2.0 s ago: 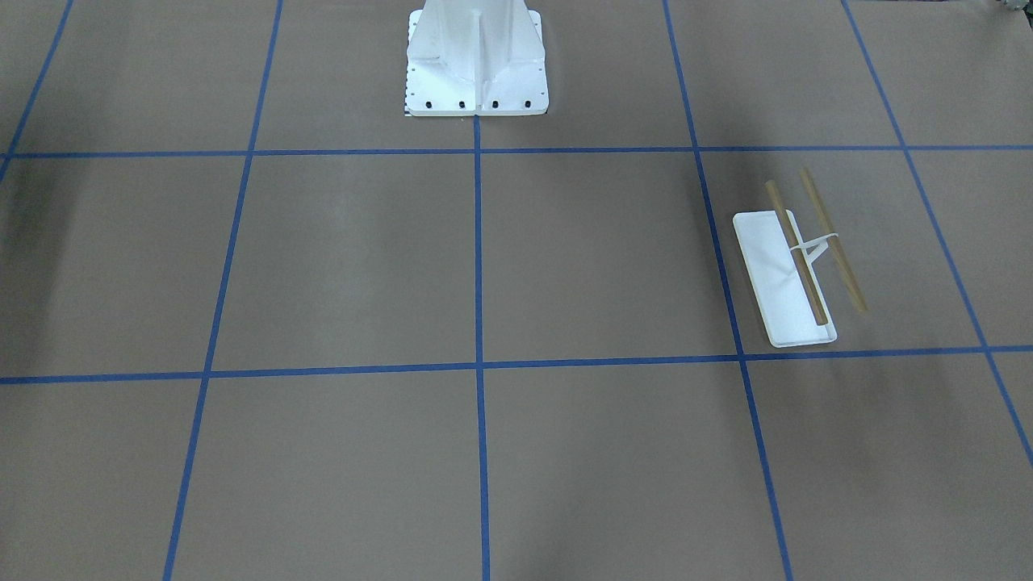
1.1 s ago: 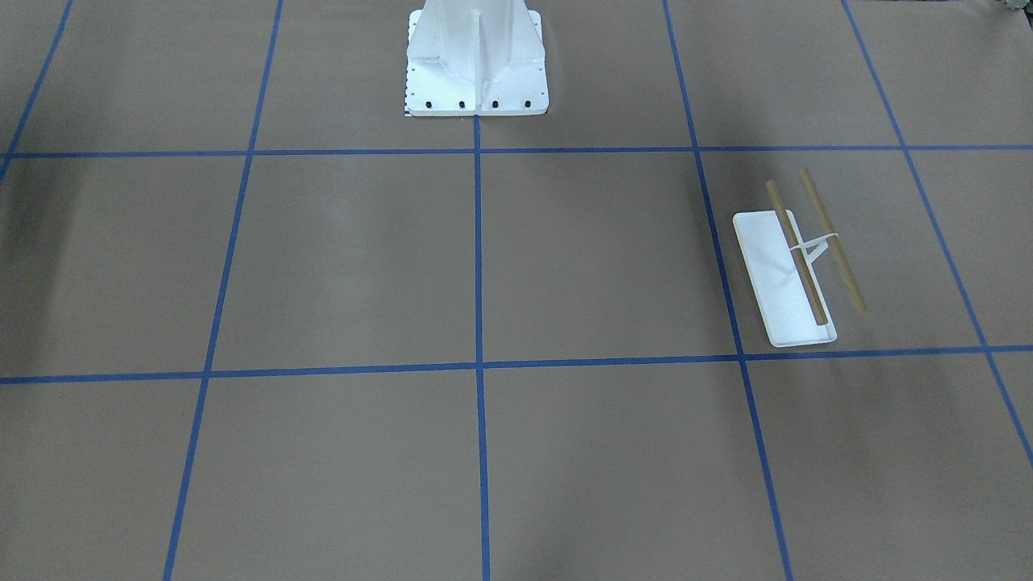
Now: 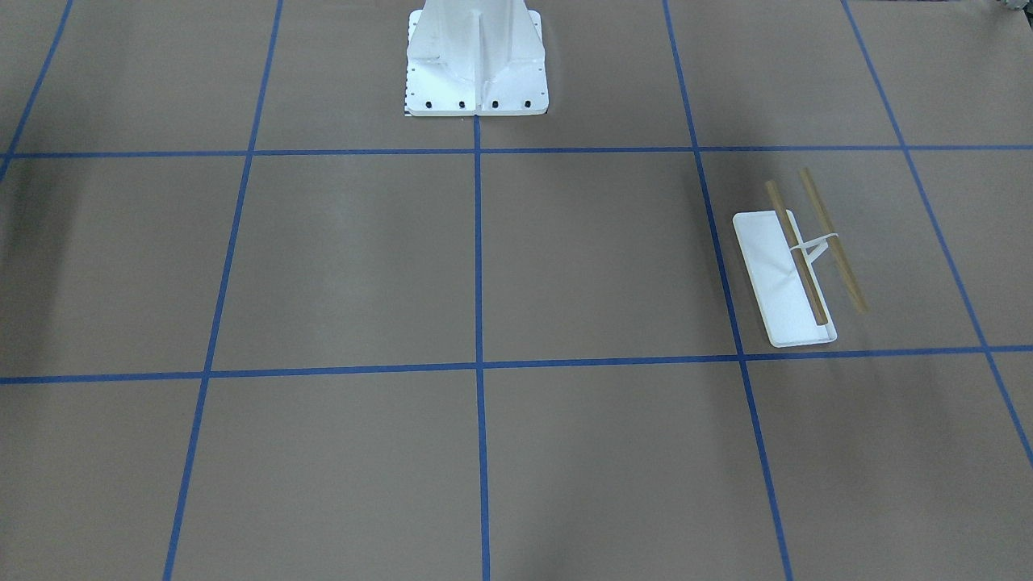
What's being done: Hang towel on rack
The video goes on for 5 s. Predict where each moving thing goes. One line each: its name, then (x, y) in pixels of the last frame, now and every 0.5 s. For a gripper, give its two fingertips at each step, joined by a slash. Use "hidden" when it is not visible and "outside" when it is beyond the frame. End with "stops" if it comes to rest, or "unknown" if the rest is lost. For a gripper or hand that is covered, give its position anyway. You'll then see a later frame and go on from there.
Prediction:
robot's left gripper: outside outside outside outside outside outside outside/(1031, 220) outside/(1030, 220) outside/(1031, 222) outside outside/(1017, 279)

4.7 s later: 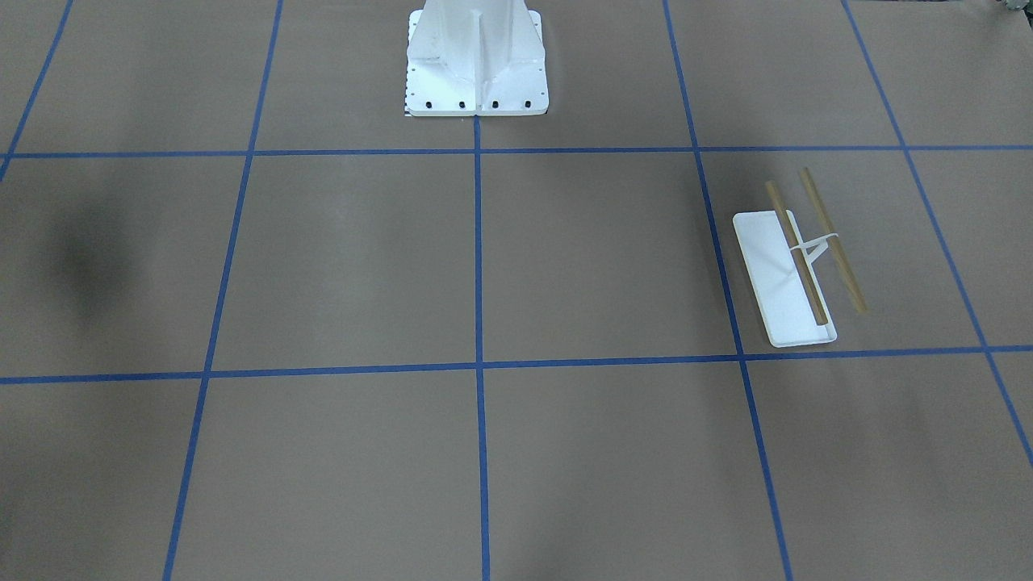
blue and grey towel: hidden hidden (228, 236) (272, 203) (306, 178) (315, 175) (320, 171) (317, 167) (322, 176) (349, 189) (507, 223)
robot's left gripper: outside (1013, 307)/(955, 306) (757, 307)/(704, 314) (575, 270)/(519, 284) (486, 254)/(432, 256) (458, 247)/(402, 235) (419, 226)/(365, 222) (376, 215)/(348, 215) (362, 217)/(361, 217) (377, 229)/(376, 229) (490, 241)/(489, 241)
robot's right gripper: outside (72, 220)/(69, 221) (207, 186)/(204, 187) (276, 148)/(273, 149) (289, 118)/(286, 119) (300, 113)/(297, 115) (299, 109)/(297, 110) (295, 104)/(292, 105) (290, 103)/(287, 104) (290, 96)/(267, 105) (242, 97)/(166, 117)

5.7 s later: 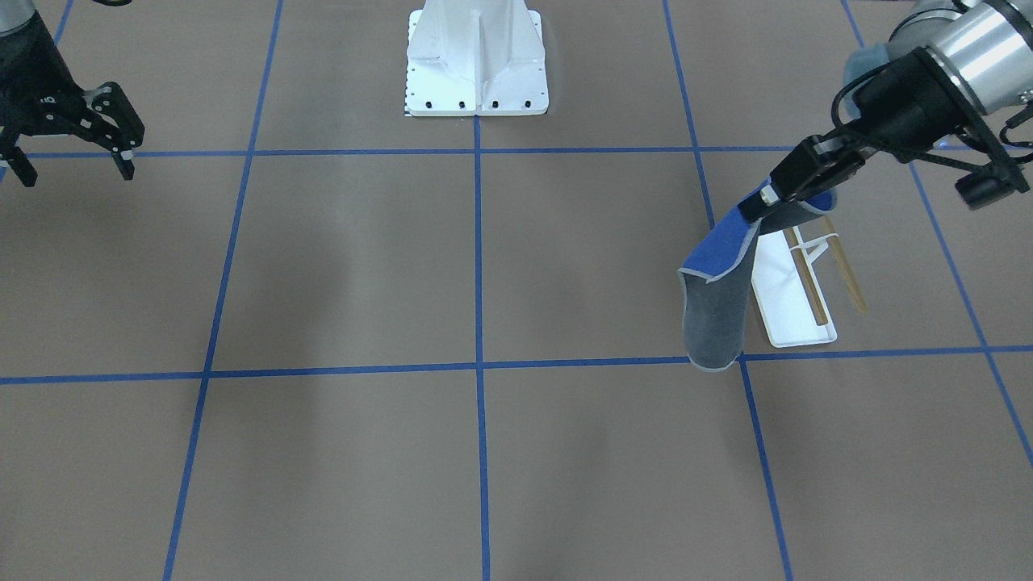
blue and grey towel: (734, 273) (765, 261) (795, 249) (809, 246) stops
robot's left gripper: (742, 218)/(741, 218) (814, 224)/(813, 224) (859, 216)/(858, 216) (880, 214)/(879, 214) (894, 233)/(894, 232) (913, 249)/(901, 248) (993, 263)/(950, 257) outside/(1031, 262) outside outside outside
robot's right gripper: (126, 177)/(36, 184) (67, 214)/outside (38, 236)/outside (31, 240)/outside (31, 240)/outside (24, 236)/outside outside outside outside outside outside

